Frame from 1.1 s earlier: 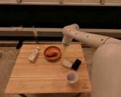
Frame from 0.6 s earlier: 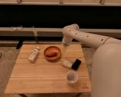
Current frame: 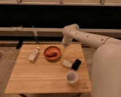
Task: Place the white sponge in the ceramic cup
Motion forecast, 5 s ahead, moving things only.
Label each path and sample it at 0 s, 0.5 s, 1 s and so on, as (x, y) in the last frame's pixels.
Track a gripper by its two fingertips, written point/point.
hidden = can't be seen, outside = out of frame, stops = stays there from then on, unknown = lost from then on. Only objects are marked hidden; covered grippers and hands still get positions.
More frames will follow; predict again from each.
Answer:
robot's right gripper: (62, 54)/(64, 45) (62, 54)/(64, 45) (62, 54)/(64, 45) (62, 54)/(64, 45) (62, 54)/(64, 45) (62, 54)/(64, 45) (62, 54)/(64, 45) (64, 60)/(66, 52) (63, 66)/(66, 58) (63, 67)/(67, 59) (65, 64)/(66, 62)

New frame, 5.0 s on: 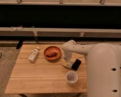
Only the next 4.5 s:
white sponge: (68, 64) (67, 62) (67, 61) (66, 60) (65, 67) (67, 73) (67, 75) (69, 76) (70, 77) (71, 77)
robot's right gripper: (65, 64)/(66, 62) (65, 61)/(66, 61) (64, 59)/(65, 58) (64, 59)/(64, 59) (64, 67)/(64, 66) (65, 71)/(66, 70) (63, 77)/(68, 70) (64, 79)/(71, 68) (66, 77)/(73, 67) (66, 74)/(73, 63)

